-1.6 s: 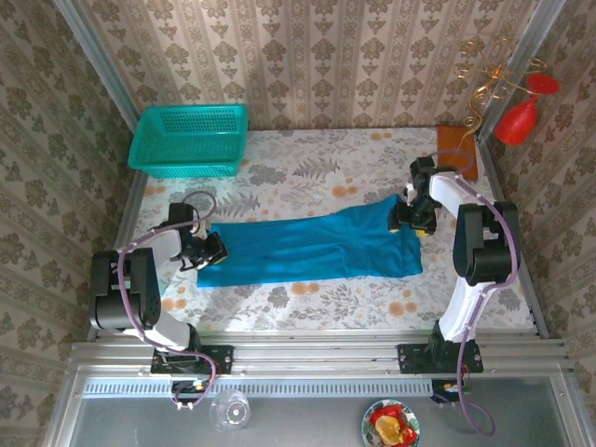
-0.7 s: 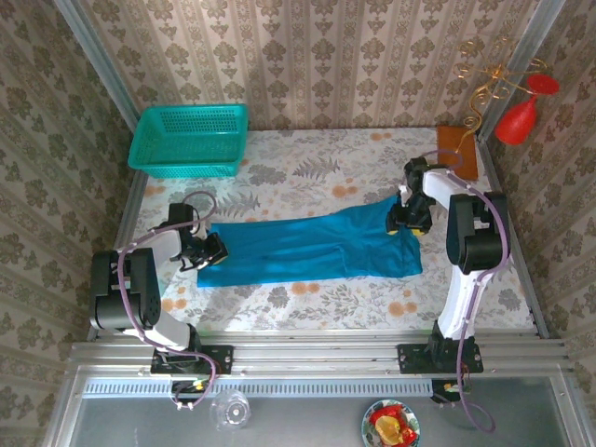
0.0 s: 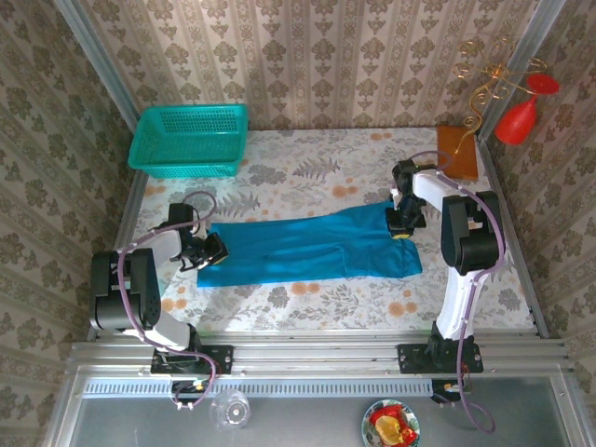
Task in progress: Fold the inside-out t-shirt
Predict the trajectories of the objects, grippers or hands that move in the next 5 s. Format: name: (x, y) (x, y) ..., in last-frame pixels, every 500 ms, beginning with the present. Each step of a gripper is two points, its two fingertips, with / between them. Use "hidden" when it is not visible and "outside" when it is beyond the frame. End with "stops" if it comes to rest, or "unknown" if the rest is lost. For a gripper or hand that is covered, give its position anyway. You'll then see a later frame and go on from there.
blue t-shirt: (317, 246) (341, 244) (355, 243) (325, 245) (300, 246) (296, 246) (291, 245) stops
robot's left gripper: (224, 256)/(226, 255) (216, 257)/(219, 256) (242, 253)/(243, 253) (244, 252)/(244, 252) (245, 252)/(245, 252) (245, 253)/(245, 252) (244, 253)/(245, 253) (248, 245)/(250, 244) (240, 247)/(242, 247) (234, 243)/(237, 241) (248, 253)/(249, 252)
robot's right gripper: (398, 237)/(399, 237) (426, 233)/(427, 233) (426, 226)/(426, 226) (342, 235)/(342, 235) (284, 232)/(284, 232) (270, 233)/(270, 233) (252, 224)/(264, 228) (274, 222)/(287, 225) (268, 242)/(282, 244) (230, 257)/(243, 258) (293, 234)/(307, 238)

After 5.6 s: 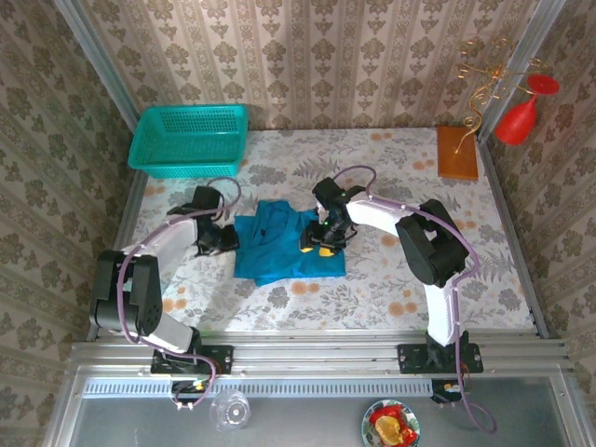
blue t-shirt: (289, 244) (288, 244) (288, 243) (288, 244) (288, 245) (288, 245) (287, 247) (287, 249) (289, 250) (308, 253) (302, 261)
robot's left gripper: (231, 248)/(236, 247) (256, 211)/(266, 211) (249, 213)/(250, 213) (230, 227)/(231, 227) (230, 209)/(237, 209) (252, 250)/(259, 251) (244, 267)/(245, 267) (254, 252)/(258, 252) (262, 272)/(263, 272) (273, 238)/(275, 237) (286, 229)/(290, 229)
robot's right gripper: (305, 251)/(320, 254) (305, 250)/(320, 254) (306, 252)/(321, 255) (305, 251)/(321, 255) (301, 225)/(316, 229) (300, 221)/(315, 224) (313, 220)/(328, 225) (306, 213)/(320, 218) (312, 221)/(324, 226) (335, 269)/(349, 272) (310, 292)/(325, 294)

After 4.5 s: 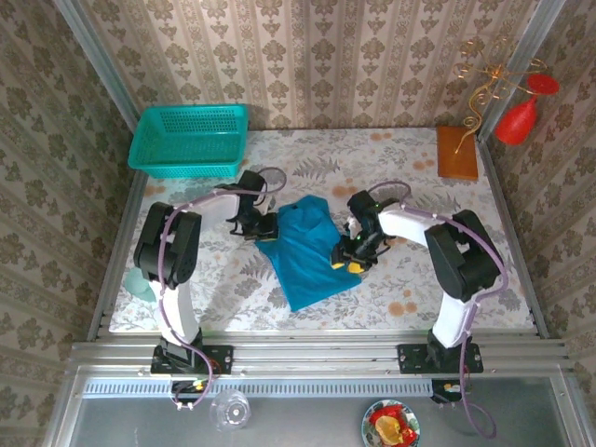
blue t-shirt: (308, 253) (302, 261) (300, 264) (299, 263) (299, 259) (303, 261) (304, 261) (302, 263) stops
robot's left gripper: (273, 238)/(275, 238) (286, 229)/(290, 229) (289, 256)/(293, 257) (291, 286)/(293, 286) (294, 288)/(295, 288) (301, 289)/(301, 289) (303, 289)/(304, 290) (287, 289)/(289, 290) (282, 250)/(283, 250) (276, 251)/(277, 251) (277, 251)/(277, 251)
robot's right gripper: (335, 268)/(349, 271) (310, 293)/(325, 295) (339, 221)/(352, 226) (343, 232)/(352, 234) (342, 212)/(342, 212) (344, 218)/(345, 219) (342, 213)/(351, 216) (334, 221)/(344, 225) (333, 225)/(346, 229) (334, 228)/(347, 231) (333, 228)/(333, 228)

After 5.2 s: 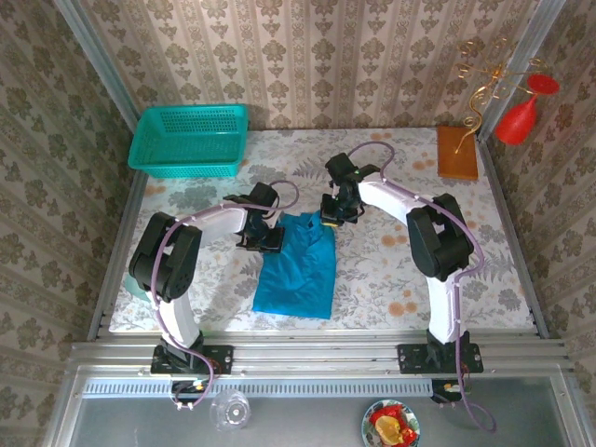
blue t-shirt: (298, 266) (298, 266) (298, 266) (298, 266) (298, 266) (298, 266) (298, 266) (302, 268) (310, 269) (318, 263) (318, 263)
robot's left gripper: (277, 251)/(277, 251) (277, 251)/(277, 251) (277, 251)/(277, 251) (277, 251)/(277, 251) (277, 251)/(277, 251) (277, 251)/(277, 251) (277, 251)/(277, 251) (277, 251)/(277, 251) (286, 253)/(291, 253) (268, 229)/(280, 227) (285, 230)/(292, 228)
robot's right gripper: (327, 223)/(327, 223) (330, 223)/(330, 223) (329, 222)/(329, 222) (322, 221)/(322, 221) (332, 226)/(338, 228) (333, 222)/(347, 227) (331, 224)/(342, 228) (334, 225)/(335, 226) (344, 226)/(344, 226) (351, 217)/(351, 217) (352, 218)/(352, 218)

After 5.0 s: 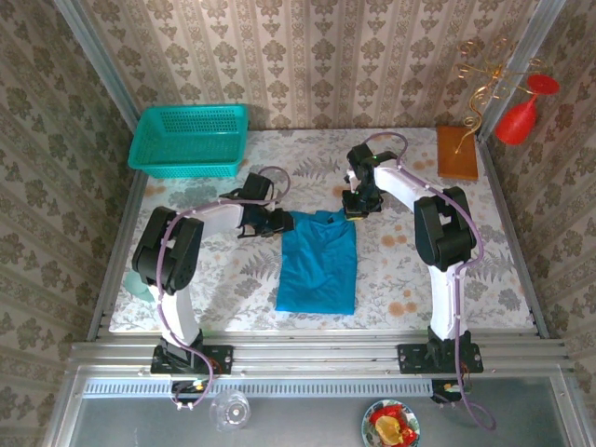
blue t-shirt: (318, 263) (319, 263) (319, 264) (319, 264) (319, 266) (319, 267) (320, 267) (327, 188) (318, 193) (308, 236) (302, 235)
robot's left gripper: (285, 230)/(292, 228) (304, 226)/(304, 226) (295, 223)/(302, 222) (289, 220)/(299, 220) (292, 220)/(301, 221) (306, 222)/(310, 223) (304, 222)/(305, 222) (294, 165)/(294, 165) (286, 166)/(287, 167) (281, 238)/(282, 238) (270, 217)/(270, 217)
robot's right gripper: (352, 218)/(352, 218) (351, 219)/(351, 219) (351, 221)/(351, 221) (349, 222)/(350, 222) (349, 222)/(350, 222) (349, 224)/(350, 224) (354, 222)/(355, 222) (359, 151)/(360, 151) (357, 153)/(357, 153) (338, 234)/(338, 234) (333, 211)/(334, 211)

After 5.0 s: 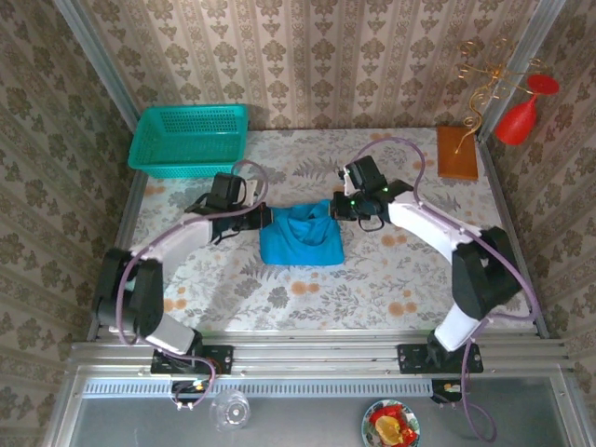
robot's left gripper: (270, 217)/(270, 217) (278, 220)/(278, 220) (271, 219)/(277, 218) (282, 227)/(287, 227) (283, 260)/(284, 260) (285, 222)/(286, 222) (281, 228)/(283, 228) (278, 221)/(281, 221) (278, 248)/(279, 248) (278, 248)/(279, 248) (266, 242)/(269, 242)
robot's right gripper: (334, 211)/(334, 211) (339, 223)/(339, 223) (336, 226)/(343, 228) (317, 233)/(327, 235) (315, 260)/(324, 263) (305, 222)/(313, 226) (309, 225)/(317, 229) (332, 234)/(343, 238) (330, 246)/(345, 250) (325, 244)/(335, 247) (340, 242)/(341, 243)

